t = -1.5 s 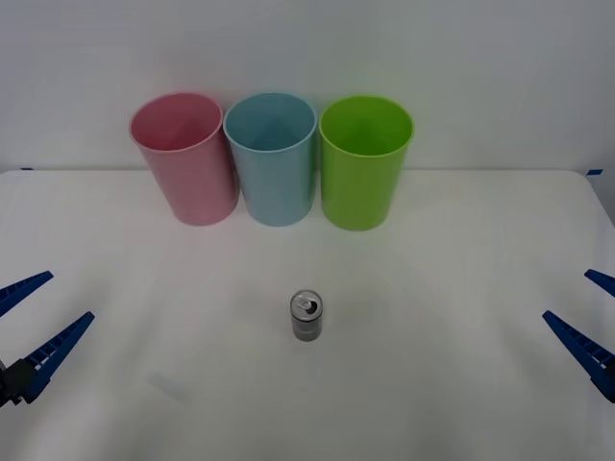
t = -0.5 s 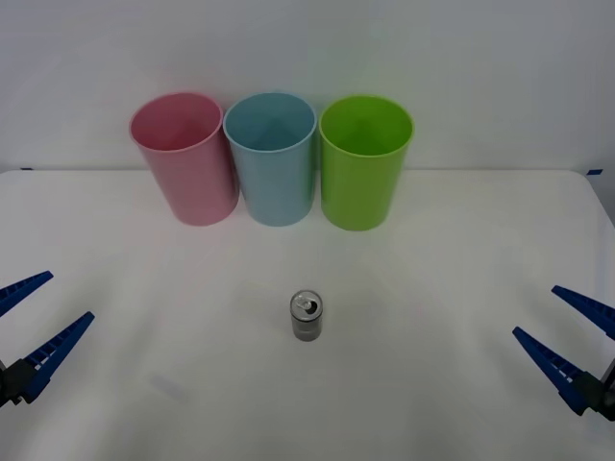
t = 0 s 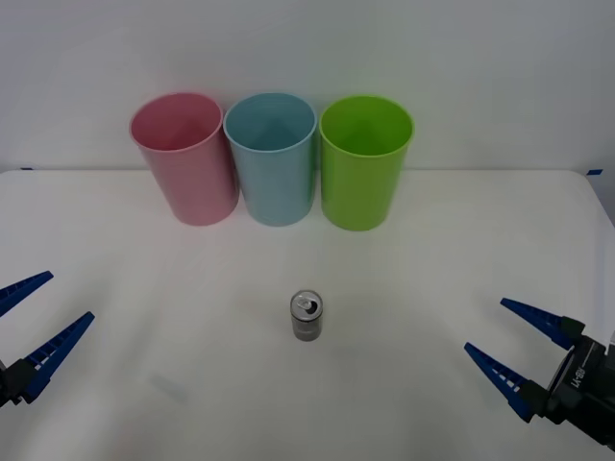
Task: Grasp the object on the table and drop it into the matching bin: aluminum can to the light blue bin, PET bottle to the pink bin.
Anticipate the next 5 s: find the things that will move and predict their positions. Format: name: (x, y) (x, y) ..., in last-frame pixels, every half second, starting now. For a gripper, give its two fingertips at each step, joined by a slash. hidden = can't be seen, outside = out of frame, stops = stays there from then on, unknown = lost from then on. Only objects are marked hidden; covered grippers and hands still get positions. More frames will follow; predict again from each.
aluminum can: (307, 315) (307, 315) (307, 315) (307, 315) (307, 315) (307, 315) (307, 315) (307, 315) (303, 314) (304, 302) (316, 270)
robot's right gripper: (467, 344)/(500, 303) (416, 350)/(447, 302) (371, 352)/(402, 304) (341, 349)/(373, 302) (322, 340)/(355, 294) (299, 330)/(330, 286) (280, 329)/(311, 285) (279, 328)/(304, 292) (289, 310)/(291, 307) (291, 295)/(293, 292) (298, 265)/(300, 262)

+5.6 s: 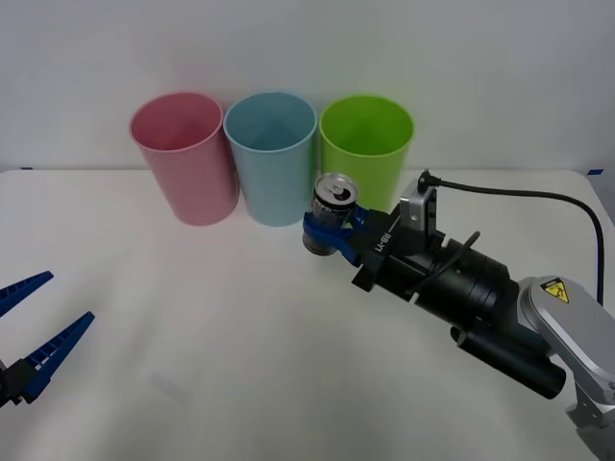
aluminum can: (330, 213) (331, 167) (312, 131) (292, 95) (275, 68) (264, 67) hidden hidden hidden hidden hidden
robot's right gripper: (307, 206)/(310, 203) (308, 158)/(311, 155) (291, 108)/(295, 106) (273, 70)/(276, 69) (259, 58)/(263, 58) (251, 59)/(254, 58) (233, 62)/(273, 55) (234, 70)/(289, 57) (253, 105)/(306, 81) (289, 159)/(338, 126) (334, 219)/(379, 178)

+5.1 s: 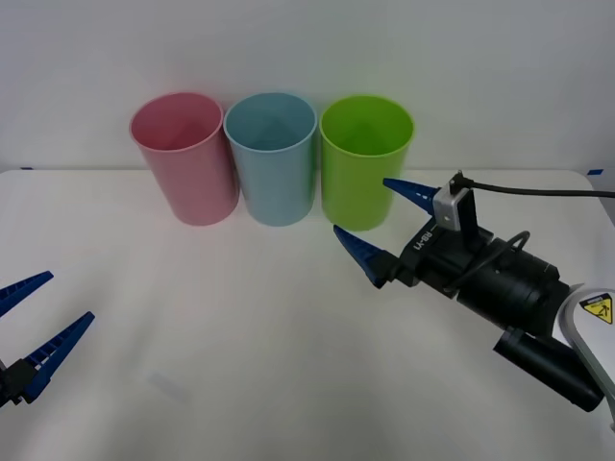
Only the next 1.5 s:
robot's right gripper: (340, 225)/(385, 183) (392, 273)/(432, 224) (459, 305)/(498, 256) (514, 313)/(558, 269)

